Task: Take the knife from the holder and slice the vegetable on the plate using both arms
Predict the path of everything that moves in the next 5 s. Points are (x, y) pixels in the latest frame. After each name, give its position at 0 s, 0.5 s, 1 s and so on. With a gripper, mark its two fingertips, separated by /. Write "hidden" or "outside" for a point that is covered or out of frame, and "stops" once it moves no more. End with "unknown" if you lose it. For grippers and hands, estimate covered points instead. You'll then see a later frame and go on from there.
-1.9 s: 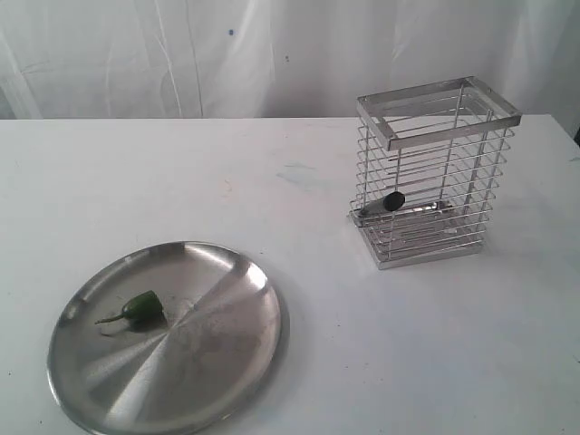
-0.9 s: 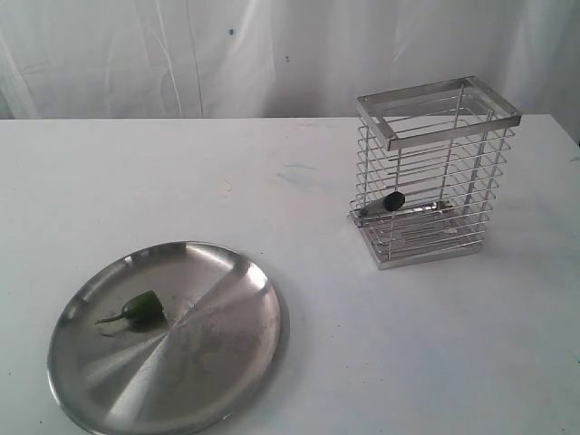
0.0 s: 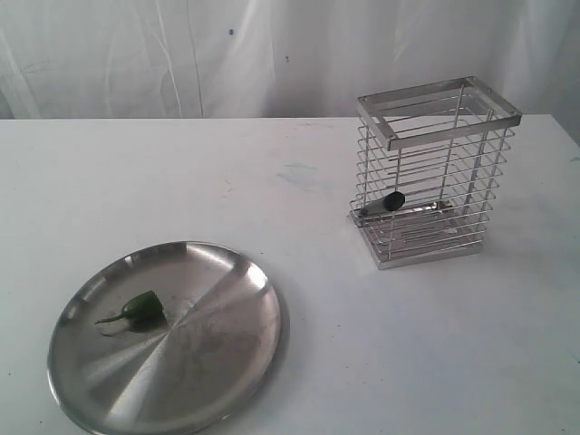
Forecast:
black-handled knife: (377, 207) hidden (377, 207) (377, 207) (377, 207) (377, 207) (377, 207) (377, 207) (371, 198) (367, 191) (368, 190)
wire utensil holder: (430, 174) (430, 174) (430, 174) (430, 174) (430, 174) (430, 174) (430, 174) (430, 174) (425, 168) (421, 164) (421, 163)
right gripper: outside (361, 260)/(367, 263) (301, 265)/(308, 266) (253, 218)/(260, 220) (234, 238)/(272, 211) (246, 256)/(308, 221) (358, 216)/(419, 237) (350, 190)/(397, 235) (343, 194)/(386, 239) (348, 183)/(389, 225) (355, 162)/(394, 204)

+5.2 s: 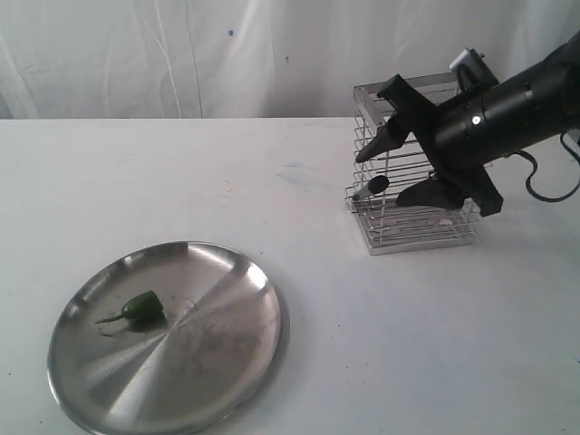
black-handled knife: (368, 190) (368, 190) (368, 192) (363, 198) (377, 208) (414, 223) (447, 234) (431, 217) (340, 260) (210, 320) (189, 304)
wire utensil holder: (421, 163) (421, 163) (421, 163) (407, 161) (395, 169) (407, 181) (412, 185) stops
right gripper: (357, 160)/(397, 201) (342, 163)/(381, 200) (351, 178)/(383, 203) (359, 190)/(374, 200) (379, 198)/(396, 212) (416, 212)/(437, 227) (449, 225)/(473, 243) (443, 206)/(465, 231) (373, 251)/(384, 275) (243, 315)/(253, 336) (231, 306)/(237, 323)

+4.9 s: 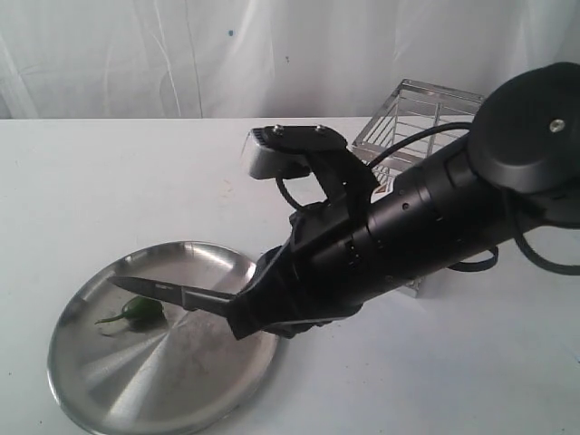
black-handled knife: (188, 297) (192, 331) (190, 260) (181, 233) (161, 227) (179, 197) (201, 170) (203, 182) (204, 194) (188, 214) (188, 238)
green pepper piece: (139, 309) (139, 308) (137, 273) (147, 291) (150, 304) (149, 302) (149, 302) (149, 302) (149, 302) hidden hidden
right gripper: (230, 300)/(237, 317) (232, 328)/(236, 344) (228, 269)/(232, 285) (217, 243)/(223, 258) (201, 236)/(207, 254) (216, 208)/(221, 234) (232, 181)/(239, 210) (232, 191)/(239, 220) (232, 201)/(239, 230) (217, 220)/(225, 248) (216, 243)/(223, 270)
left gripper: outside outside outside (89, 397)/(91, 411) (83, 308)/(86, 320) (95, 237)/(96, 249) outside outside (145, 256)/(147, 266) (205, 282)/(207, 293) (202, 271)/(204, 283)

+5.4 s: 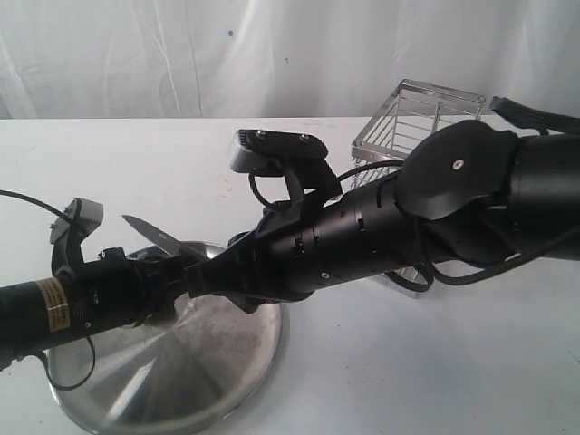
black-handled knife: (187, 256) (194, 260) (201, 260) (206, 264) (208, 284) (202, 305) (185, 328) (180, 333) (178, 337) (176, 337) (174, 328)
right gripper: (214, 261)/(221, 288) (218, 273)/(219, 303) (223, 277)/(219, 310) (227, 278)/(220, 311) (228, 294)/(219, 323) (221, 317)/(208, 339) (203, 352)/(185, 361) (198, 356)/(180, 365) (196, 359)/(178, 369) (195, 360)/(176, 369) (193, 355)/(175, 364)
left gripper: (199, 263)/(201, 275) (205, 276)/(206, 289) (208, 287)/(208, 300) (178, 279)/(179, 291) (102, 247)/(104, 259) (59, 227)/(62, 239) (66, 227)/(69, 239) (71, 233)/(74, 245) (74, 236)/(77, 247) stops

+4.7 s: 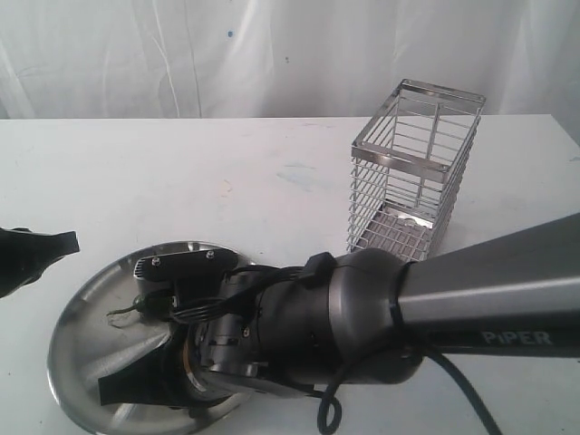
black-handled knife: (176, 337) (174, 322) (171, 320) hidden hidden hidden hidden hidden hidden hidden hidden
left gripper: (75, 237)/(78, 248) (76, 237)/(78, 249) (76, 235)/(79, 246) (95, 221)/(98, 233) (120, 218)/(123, 230) (156, 221)/(159, 233) (186, 240)/(187, 252) (184, 252)/(184, 263) (187, 252)/(187, 263) (181, 259)/(181, 269) (173, 267)/(172, 277)

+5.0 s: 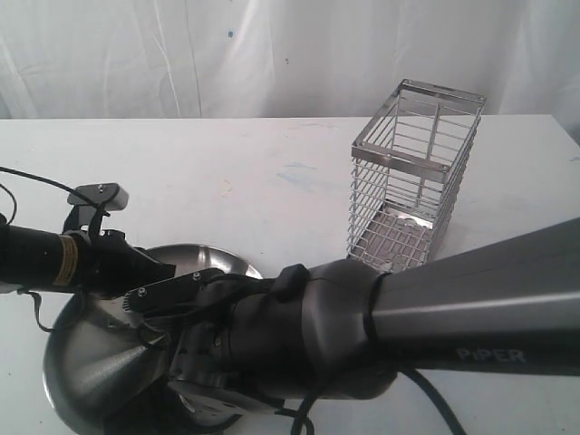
black-handled knife: hidden hidden hidden hidden hidden hidden hidden (192, 349) (194, 350) (190, 349) (179, 346)
green pepper piece: (148, 313) (147, 316) (152, 319) (159, 319) (160, 320) (160, 320) (161, 326) (163, 335) (163, 337) hidden hidden
round steel plate: (160, 343) (157, 345) (156, 345) (156, 345) (156, 345) (156, 345) (156, 345) (156, 345) (156, 345) (156, 342) (174, 334)
right gripper: (194, 368)/(176, 376) (192, 367)/(174, 375) (196, 368)/(178, 376) (199, 368)/(181, 376) (201, 367)/(183, 375) (202, 366)/(184, 375) (205, 369)/(187, 376) (208, 373)/(190, 380) (209, 374)/(191, 381) (206, 374)/(188, 382) (196, 373)/(178, 381)
left gripper: (173, 267)/(172, 277) (172, 267)/(171, 277) (171, 263)/(171, 275) (171, 260)/(172, 271) (178, 265)/(179, 276) (187, 272)/(187, 283) (189, 270)/(189, 280) (186, 262)/(186, 272) (200, 257)/(200, 269) (194, 265)/(194, 276) (190, 272)/(189, 282)

